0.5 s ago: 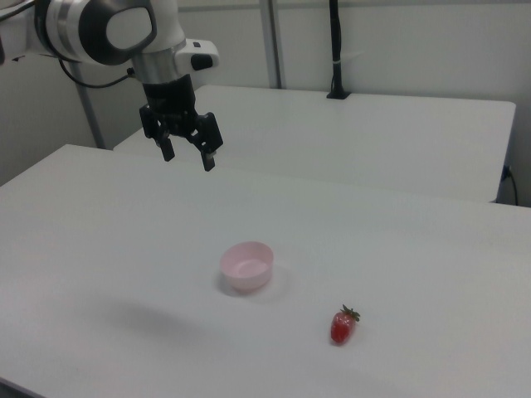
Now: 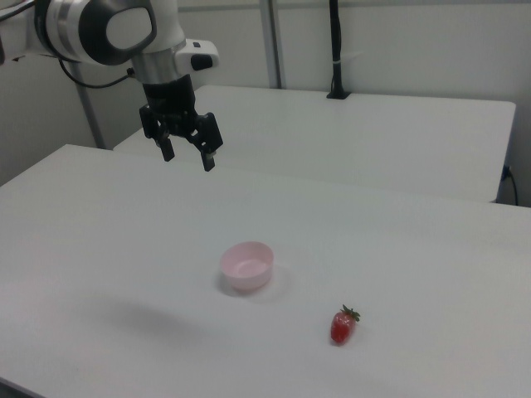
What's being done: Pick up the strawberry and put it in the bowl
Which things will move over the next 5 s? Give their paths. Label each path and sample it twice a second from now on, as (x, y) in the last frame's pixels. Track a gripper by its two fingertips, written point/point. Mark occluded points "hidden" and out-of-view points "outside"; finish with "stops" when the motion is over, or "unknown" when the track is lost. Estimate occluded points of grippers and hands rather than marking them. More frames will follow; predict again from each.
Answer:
red strawberry: (344, 326) (344, 326) (344, 326) (343, 326) (341, 321) (339, 317) (326, 304) (275, 259) (259, 256) (251, 263) (246, 269)
gripper: (210, 169)/(173, 160) (212, 170)/(175, 161) (246, 192)/(203, 187) (325, 268)/(280, 258) (365, 320)/(322, 306) (355, 334)/(332, 325) (343, 310)/(325, 304) (283, 260)/(267, 255) (262, 260)/(246, 254) (260, 252)/(228, 239) (213, 188)/(180, 174)

